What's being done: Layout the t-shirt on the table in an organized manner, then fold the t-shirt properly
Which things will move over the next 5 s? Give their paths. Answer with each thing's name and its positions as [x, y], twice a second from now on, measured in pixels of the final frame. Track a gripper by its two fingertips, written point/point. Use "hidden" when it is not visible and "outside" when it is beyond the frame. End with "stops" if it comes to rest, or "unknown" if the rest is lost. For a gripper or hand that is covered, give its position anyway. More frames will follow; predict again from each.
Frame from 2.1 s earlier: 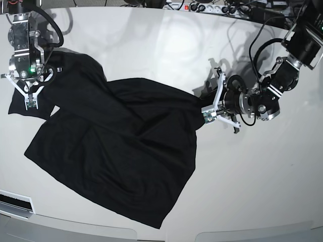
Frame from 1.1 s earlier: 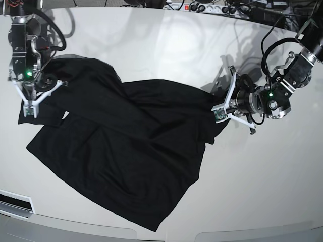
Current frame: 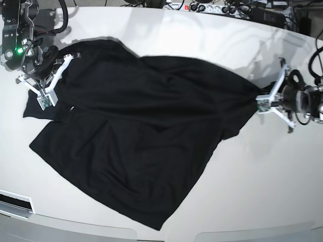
black t-shirt: [135, 123] [149, 116] [142, 119] [137, 120] [137, 118] [137, 118] [138, 119] [141, 122] [137, 128] [139, 129] [145, 128]
robot's left gripper: [269, 98]/[269, 97] [286, 98]/[286, 96] [282, 100]/[282, 99] [271, 88]/[271, 87] [261, 63]/[261, 62] [253, 63]/[253, 62] [251, 62]/[251, 61] [239, 59]/[238, 58] [175, 63]/[172, 40] [244, 155]/[227, 142] [280, 153]/[263, 148]
robot's right gripper: [65, 85]/[64, 85] [100, 60]/[100, 61] [51, 70]/[50, 70] [59, 66]/[59, 66] [58, 72]/[42, 73] [65, 70]/[52, 64] [71, 73]/[61, 66] [88, 103]/[87, 103] [47, 127]/[45, 127] [103, 150]/[101, 152] [207, 52]/[207, 55]

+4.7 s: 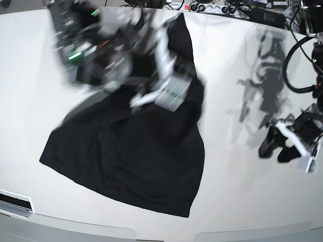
black t-shirt: [141, 130] [148, 127] [149, 126] [149, 126] [154, 123] [172, 114] [202, 98] [207, 95] [208, 97] [216, 97] [219, 99]
robot's left gripper: [282, 160]/[264, 155] [274, 150]/[257, 144] [270, 135]/[254, 128] [269, 131]/[253, 124] [269, 131]/[253, 124] [293, 142]/[277, 139] outside/[315, 146] [256, 90]/[256, 90] [254, 76]/[254, 76] [275, 78]/[275, 78] [284, 78]/[284, 78]
robot's right gripper: [195, 75]/[194, 78] [204, 65]/[194, 90] [79, 145]/[59, 141] [81, 139]/[70, 127] [80, 134]/[79, 134] [220, 148]/[219, 149] [263, 74]/[261, 91] [198, 158]/[185, 170] [158, 99]/[148, 113] [134, 84]/[118, 96] [151, 80]/[137, 88]

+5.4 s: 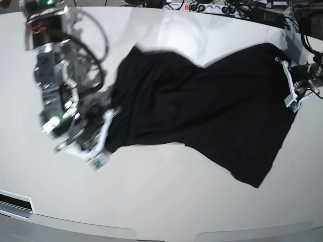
black t-shirt: [208, 107] [201, 113] [194, 119] [191, 119] [188, 120] [187, 120] [187, 119] [185, 115] [178, 107] [175, 105] [172, 103]
robot's left gripper: [283, 76]/[283, 76] [258, 84]/[258, 84] [258, 86]/[257, 85] [258, 88]/[258, 88] [258, 89]/[258, 89] [258, 89]/[258, 89] [257, 89]/[257, 89] [259, 89]/[259, 89] [277, 98]/[277, 98] [291, 110]/[291, 109] [289, 111]/[289, 111]
robot's right gripper: [104, 141]/[102, 142] [76, 190]/[58, 200] [134, 114]/[124, 134] [154, 89]/[142, 106] [149, 93]/[144, 99] [144, 92]/[130, 110] [142, 87]/[140, 90] [130, 74]/[130, 76] [85, 68]/[85, 70] [58, 80]/[57, 82] [58, 91]/[48, 114]

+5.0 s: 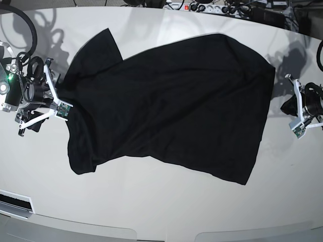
black t-shirt: [172, 103] [169, 104] [166, 105] [164, 105] stops
robot's left gripper: [289, 111]/[289, 111] [290, 112]/[289, 112] [298, 129]/[298, 128] [299, 128]/[287, 119] [298, 129]/[287, 120] [298, 128]/[287, 120] [298, 129]/[287, 121] [306, 143]/[295, 138] [282, 89]/[274, 78] [262, 82]/[257, 69] [261, 75]/[258, 68]
robot's right gripper: [58, 91]/[48, 114] [106, 63]/[98, 85] [128, 38]/[115, 52] [116, 46]/[102, 57] [108, 43]/[100, 49] [103, 42]/[87, 54] [101, 51]/[91, 59] [91, 54]/[90, 55] stops

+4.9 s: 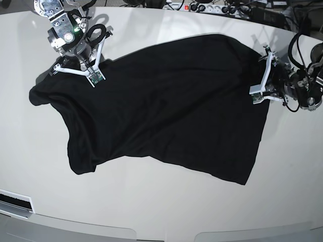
black t-shirt: [163, 105] [160, 106] [161, 105] [161, 105] [161, 104] [158, 111] [154, 118] [157, 94] [135, 175] [140, 155] [155, 103]
robot's left gripper: [264, 78]/[258, 65] [256, 81]/[255, 80] [263, 87]/[260, 78] [260, 80]/[256, 66] [251, 69]/[251, 68] [263, 86]/[263, 85] [298, 125]/[298, 124] [291, 74]/[290, 73] outside [285, 109]/[285, 108] [279, 67]/[278, 67]
robot's right gripper: [92, 55]/[91, 55] [91, 55]/[90, 56] [91, 55]/[90, 55] [91, 54]/[90, 55] [90, 54]/[89, 55] [90, 55]/[89, 56] [63, 70]/[61, 71] [72, 12]/[71, 13] outside [72, 64]/[71, 66] [77, 23]/[77, 24]

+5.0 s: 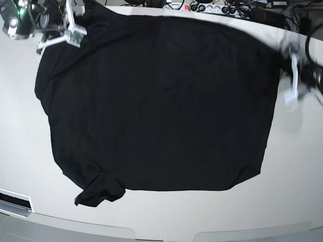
black t-shirt: [155, 103] [154, 104] [152, 104] [158, 99] [156, 92] [156, 89] [156, 92] [156, 99] [158, 103] [158, 106] [158, 108]
robot's left gripper: [279, 67]/[278, 67] [285, 96]/[284, 96] [288, 67]/[288, 67] [291, 58]/[290, 57] [290, 36]/[289, 35] [288, 30]/[288, 29] [283, 51]/[283, 50] [282, 63]/[282, 62] [283, 79]/[282, 79] [286, 87]/[285, 86] [284, 90]/[284, 90]
robot's right gripper: [77, 23]/[77, 24] [71, 29]/[70, 30] [55, 21]/[54, 22] [70, 19]/[69, 20] outside/[64, 0] outside [76, 15]/[75, 16] [72, 55]/[71, 56] [70, 76]/[69, 77] [62, 82]/[61, 83] [65, 81]/[64, 83]

